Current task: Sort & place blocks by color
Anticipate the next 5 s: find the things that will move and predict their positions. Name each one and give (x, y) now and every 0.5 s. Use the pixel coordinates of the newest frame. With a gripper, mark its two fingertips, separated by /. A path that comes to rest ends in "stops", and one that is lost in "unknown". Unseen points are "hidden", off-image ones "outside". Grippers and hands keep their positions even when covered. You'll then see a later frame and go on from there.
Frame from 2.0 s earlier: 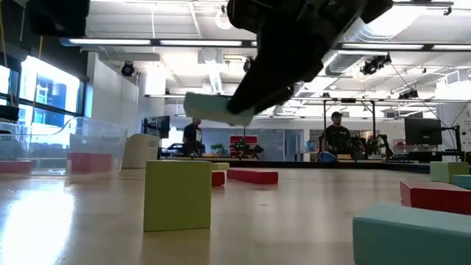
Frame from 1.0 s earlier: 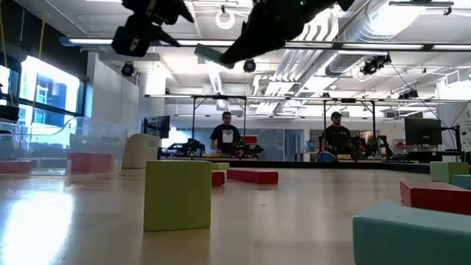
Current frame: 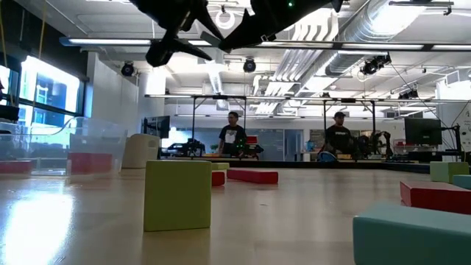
teal rectangular block: (215, 42) (214, 42) (198, 40) (159, 34) hidden hidden hidden hidden hidden hidden hidden
robot's left gripper: (212, 58)/(223, 42) (219, 52)/(224, 44) (218, 50)/(219, 47) (176, 47)/(178, 44) (52, 13)/(54, 6) outside outside outside outside outside outside
robot's right gripper: (220, 48)/(221, 48) (220, 49)/(222, 49) (221, 52)/(225, 52) (221, 51)/(226, 52) (221, 52)/(226, 53) (221, 52)/(226, 53) (221, 52)/(227, 53) (222, 53)/(227, 54) (222, 53)/(227, 54) (222, 53)/(227, 54) (232, 69)/(241, 72)

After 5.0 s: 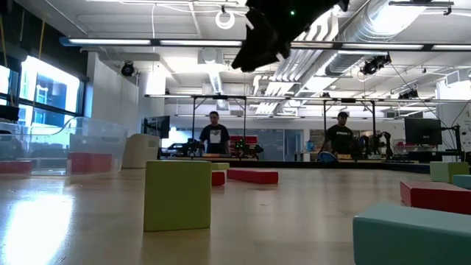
green cube: (449, 172) (449, 172) (449, 172) (449, 172) (449, 172) (449, 172) (449, 172) (449, 172) (449, 172) (451, 172) (414, 146)
robot's left gripper: outside (94, 42)/(100, 34) (155, 50)/(161, 45) (172, 56)/(176, 53) (172, 60)/(176, 57) (172, 60)/(175, 58) (172, 60)/(175, 59) (172, 60)/(175, 59) (172, 60)/(175, 59) (174, 60)/(177, 58) (176, 57)/(179, 56)
robot's right gripper: (232, 69)/(241, 72) (251, 94)/(262, 99) (272, 111)/(286, 116) (320, 125)/(336, 129) (383, 124)/(397, 120) (435, 143)/(450, 134) (421, 131)/(441, 126) (429, 150)/(462, 152) (438, 170)/outside (455, 180)/outside (426, 168)/(441, 171)

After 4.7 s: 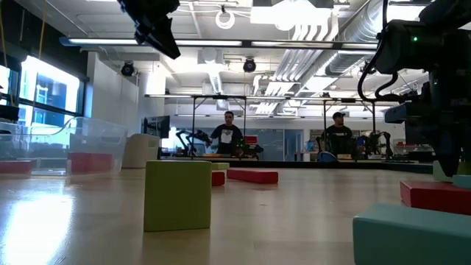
green cube: (452, 172) (389, 129) (326, 87) (309, 72) (292, 57) (268, 67) (249, 77) (245, 80) stops
robot's left gripper: (176, 58)/(179, 56) (180, 55)/(182, 51) (187, 50)/(190, 43) (189, 47)/(195, 37) (193, 48)/(203, 34) (217, 58)/(228, 43) (221, 77)/(233, 63) (230, 86)/(243, 71) (233, 82)/(246, 67) stops
robot's right gripper: (455, 179)/outside (377, 143)/(389, 149) (323, 87)/(329, 95) (297, 48)/(300, 56) (291, 64)/(293, 69) (267, 73)/(268, 75) (249, 88)/(249, 88) stops

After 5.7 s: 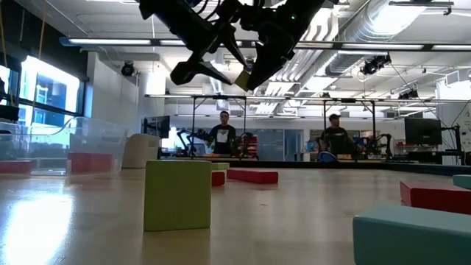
green cube: (244, 81) (243, 78) (238, 74) (238, 75) (238, 75) (237, 74) (236, 72) (235, 70) stops
robot's right gripper: (247, 88)/(248, 88) (245, 85)/(247, 86) (239, 81)/(242, 81) (239, 82)/(242, 82) (238, 81)/(241, 82) (238, 81)/(241, 82) (233, 76)/(236, 77) (235, 73)/(238, 74) (233, 68)/(235, 70) (236, 70)/(237, 71) (237, 68)/(241, 68)

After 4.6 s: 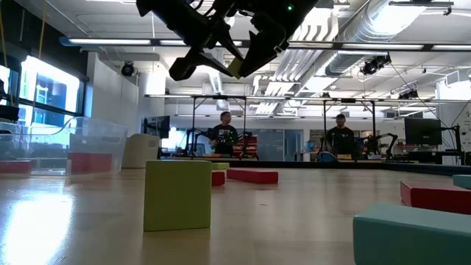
green cube: (236, 68) (238, 68) (223, 93) (197, 101) (164, 105) (134, 114) (121, 122) hidden hidden hidden hidden
robot's left gripper: (234, 81)/(241, 72) (235, 79)/(242, 71) (219, 98)/(227, 92) (197, 107)/(204, 103) (159, 102)/(166, 100) (126, 118)/(133, 118) (119, 124)/(127, 125) (121, 124)/(132, 125) (132, 109)/(144, 106) (131, 81)/(142, 72) (127, 68)/(137, 55)
robot's right gripper: (236, 70)/(238, 71) (240, 70)/(243, 70) (243, 67)/(246, 67) (236, 57)/(241, 58) (231, 54)/(238, 57) (227, 52)/(236, 59) (225, 67)/(235, 76) (228, 81)/(243, 92) (243, 112)/(260, 121) (240, 137)/(258, 142) (246, 173)/(266, 174)

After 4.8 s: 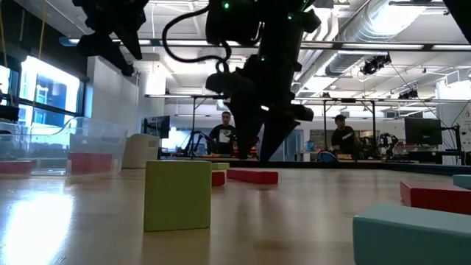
long red block: (252, 176) (252, 175) (250, 175) (198, 107) (179, 63) (177, 54) (177, 54) (179, 57) (174, 64) (142, 73) (92, 86)
robot's left gripper: (128, 71)/(139, 60) (126, 67)/(136, 54) (126, 66)/(136, 53) (136, 63)/(147, 47) (154, 54)/(164, 35) (162, 62)/(173, 43) (172, 68)/(182, 50) (178, 61)/(181, 55) (179, 59)/(180, 56) (141, 81)/(141, 79) (94, 75)/(94, 73)
robot's right gripper: (243, 160)/(262, 162) (250, 187)/(270, 186) (257, 185)/(266, 184) (196, 109)/(205, 113) (181, 63)/(189, 66) (185, 64)/(192, 64) (182, 63)/(189, 63) (184, 66)/(190, 67) (182, 67)/(192, 68) (169, 62)/(188, 70) (170, 63)/(189, 71)

